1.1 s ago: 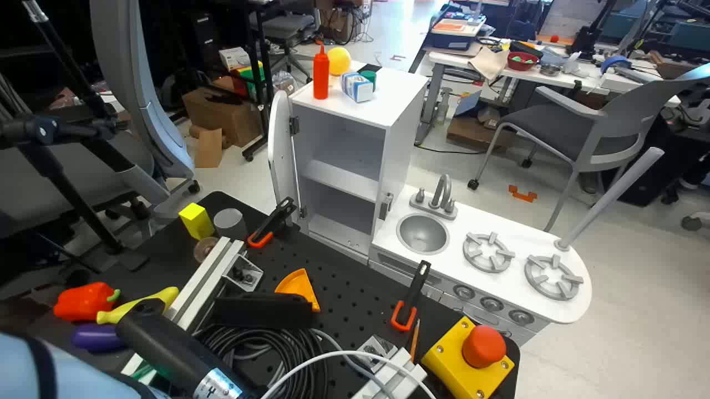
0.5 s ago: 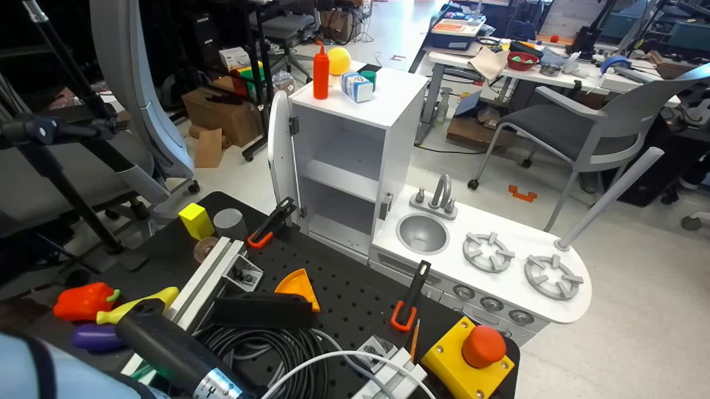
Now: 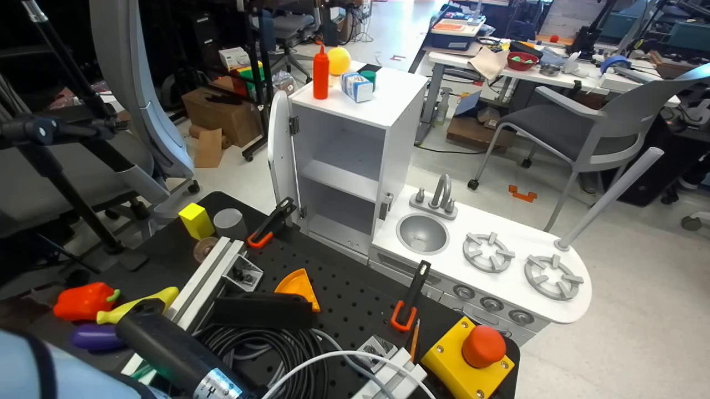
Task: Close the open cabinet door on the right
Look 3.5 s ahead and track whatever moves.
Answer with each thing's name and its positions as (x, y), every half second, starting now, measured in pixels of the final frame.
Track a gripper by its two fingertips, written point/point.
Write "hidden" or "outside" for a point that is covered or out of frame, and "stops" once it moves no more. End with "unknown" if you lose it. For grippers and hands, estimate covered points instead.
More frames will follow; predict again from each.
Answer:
white toy fridge door: (283, 158) (283, 158) (283, 158) (283, 159) (288, 162) (323, 169) (336, 171) (336, 171)
black robot gripper: (267, 39)/(328, 38) (272, 78)/(329, 77) (264, 106)/(316, 109) (258, 129)/(306, 134) (270, 130)/(317, 130) (325, 113)/(366, 110) (355, 95)/(394, 90) (364, 47)/(402, 43)

